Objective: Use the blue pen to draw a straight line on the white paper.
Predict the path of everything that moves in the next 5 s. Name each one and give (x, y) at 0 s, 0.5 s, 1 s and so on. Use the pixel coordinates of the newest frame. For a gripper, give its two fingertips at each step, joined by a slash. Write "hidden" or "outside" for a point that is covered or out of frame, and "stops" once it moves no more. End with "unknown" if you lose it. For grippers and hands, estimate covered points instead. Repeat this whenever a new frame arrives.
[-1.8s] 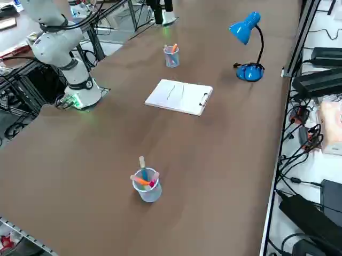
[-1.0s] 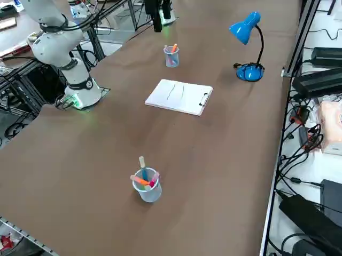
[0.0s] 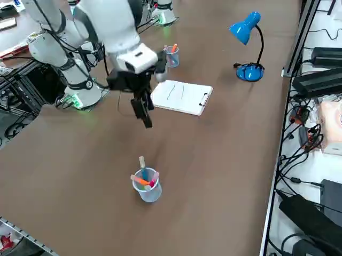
blue pen: (144, 172) (144, 172) (144, 172) (144, 172) (144, 172) (144, 172) (144, 173) (144, 173) (144, 173) (143, 170) (143, 150)
gripper: (149, 127)/(151, 110) (141, 155)/(140, 137) (144, 167)/(142, 150) (144, 171)/(142, 156) (145, 174)/(143, 160) (145, 176)/(143, 162) (145, 176)/(144, 165) (145, 175)/(144, 167) (146, 173)/(145, 169) (146, 173)/(145, 169) (142, 146)/(142, 141)

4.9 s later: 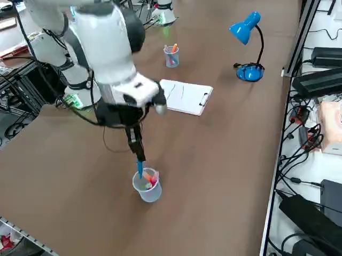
blue pen: (139, 162) (155, 117) (171, 72) (173, 79) (175, 85) (171, 86) (166, 87) (164, 88) (163, 88) (164, 86) (165, 84)
gripper: (142, 158)/(141, 153) (155, 93)/(155, 88) (173, 68)/(174, 65) (175, 75)/(176, 73) (177, 82)/(177, 80) (172, 83)/(173, 81) (167, 84)/(168, 82) (165, 86)/(165, 84) (165, 85)/(165, 83) (166, 85)/(167, 83) (167, 83)/(168, 81)

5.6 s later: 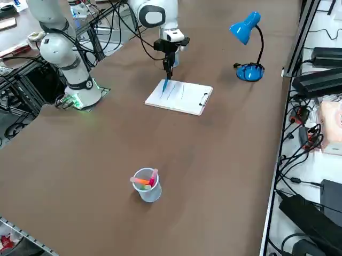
blue pen: (167, 82) (168, 77) (169, 72) (168, 65) (167, 58) (165, 58) (160, 80) (154, 102) (149, 127) (143, 154) (143, 170)
gripper: (169, 79)/(170, 77) (171, 75)/(172, 73) (173, 70)/(174, 69) (173, 53)/(174, 52) (173, 45)/(174, 44) (170, 51)/(171, 49) (163, 64)/(164, 62) (160, 92)/(161, 89) (150, 142)/(150, 138) (145, 161)/(145, 156) (147, 166)/(148, 161)

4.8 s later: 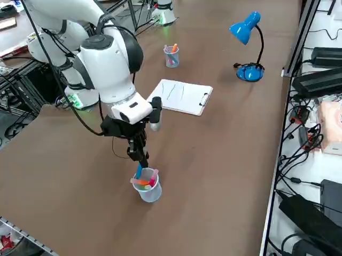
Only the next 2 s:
blue pen: (140, 167) (145, 173) (149, 178) stops
gripper: (145, 165)/(146, 160) (148, 166)/(149, 161) (152, 165)/(154, 148) (171, 113)/(175, 93) (178, 55)/(185, 39)

